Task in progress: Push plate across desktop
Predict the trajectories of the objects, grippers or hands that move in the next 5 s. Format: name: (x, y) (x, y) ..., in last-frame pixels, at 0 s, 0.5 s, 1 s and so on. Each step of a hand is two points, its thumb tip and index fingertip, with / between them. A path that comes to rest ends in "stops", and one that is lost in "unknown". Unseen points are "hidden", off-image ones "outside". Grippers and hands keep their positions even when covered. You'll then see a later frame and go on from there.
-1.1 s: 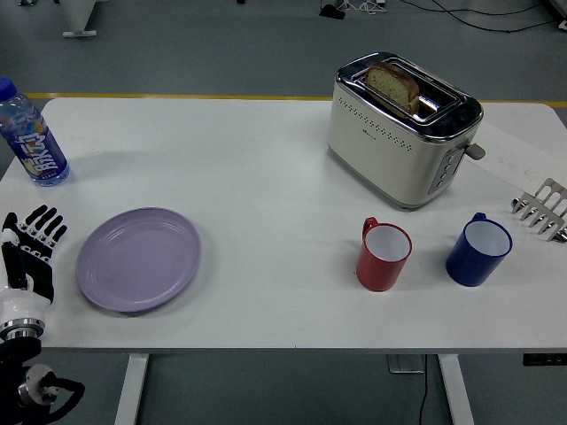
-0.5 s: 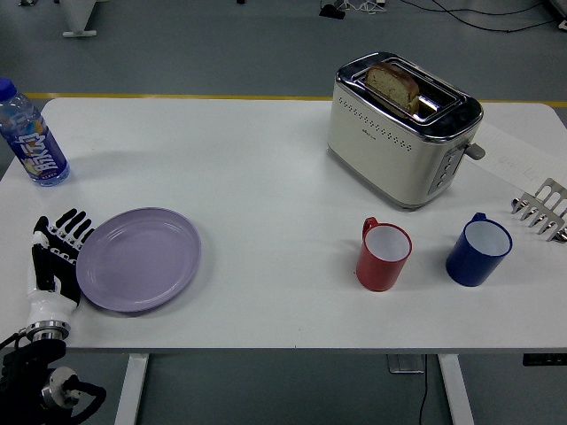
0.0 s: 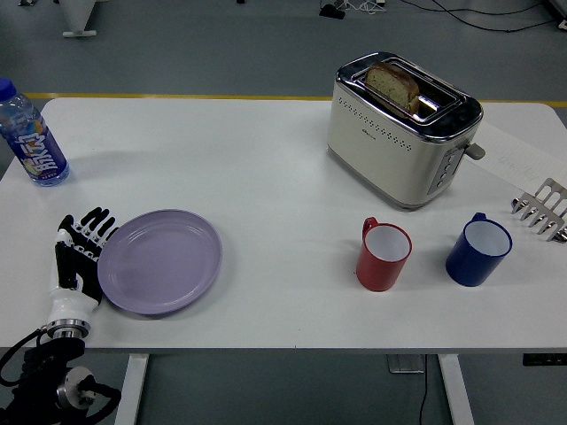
purple plate: (159, 262) (187, 268) (208, 274) (223, 278) (236, 282) (251, 287) (264, 290) (268, 290) (277, 292) (283, 293) (283, 293)
black and white robot hand: (70, 217)/(99, 209) (100, 218)/(130, 211) (124, 219)/(153, 213) (139, 219)/(170, 214) (154, 219)/(185, 214) (171, 219)/(201, 216) (184, 218)/(214, 215) (188, 216)/(218, 213) (197, 219)/(228, 216) (179, 209)/(210, 206) (108, 185)/(140, 184)

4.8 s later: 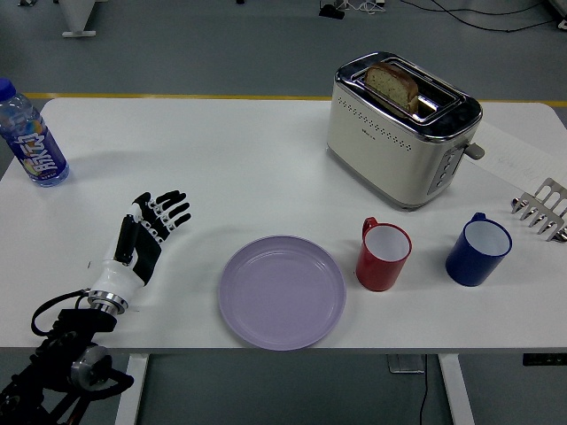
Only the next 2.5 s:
black and white robot hand: (147, 195)/(177, 193) (49, 169)/(83, 170) (14, 171)/(33, 169) (0, 174)/(10, 170) (0, 174)/(6, 171) (0, 175)/(5, 172)

